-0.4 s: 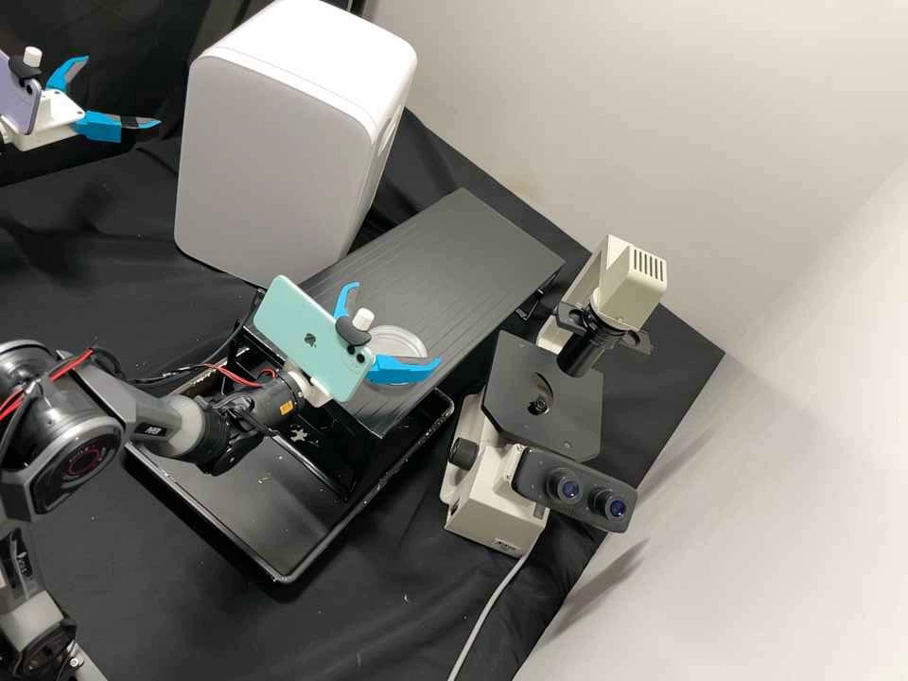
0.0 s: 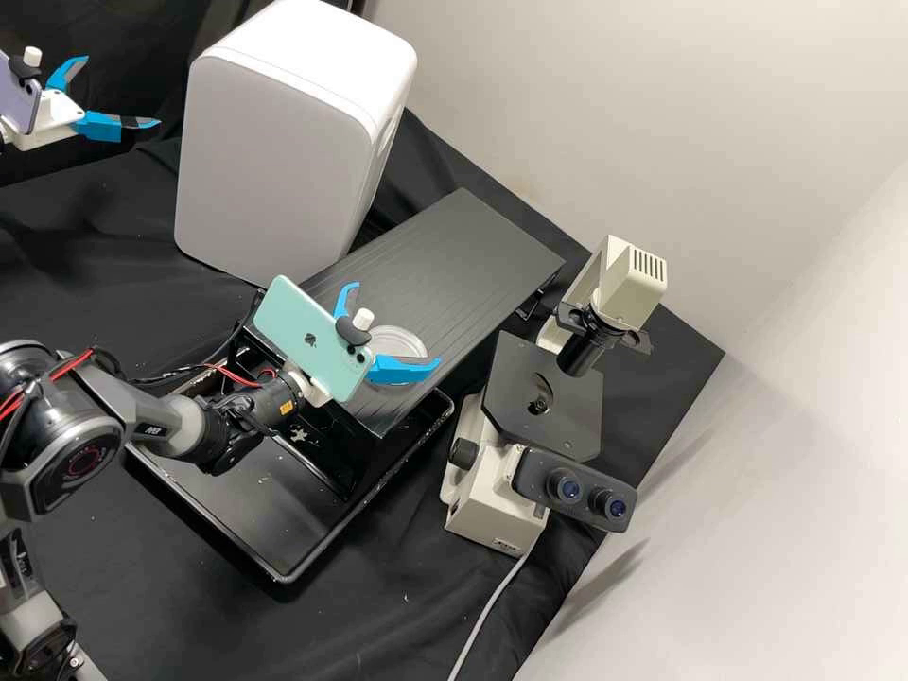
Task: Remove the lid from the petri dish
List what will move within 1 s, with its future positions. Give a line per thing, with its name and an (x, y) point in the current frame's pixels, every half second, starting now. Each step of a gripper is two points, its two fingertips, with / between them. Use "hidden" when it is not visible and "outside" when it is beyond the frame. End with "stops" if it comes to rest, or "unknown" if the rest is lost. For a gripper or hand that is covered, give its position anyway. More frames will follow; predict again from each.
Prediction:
robot's left gripper: (148, 126)/(79, 67) (169, 174)/(120, 114) (152, 225)/(126, 155)

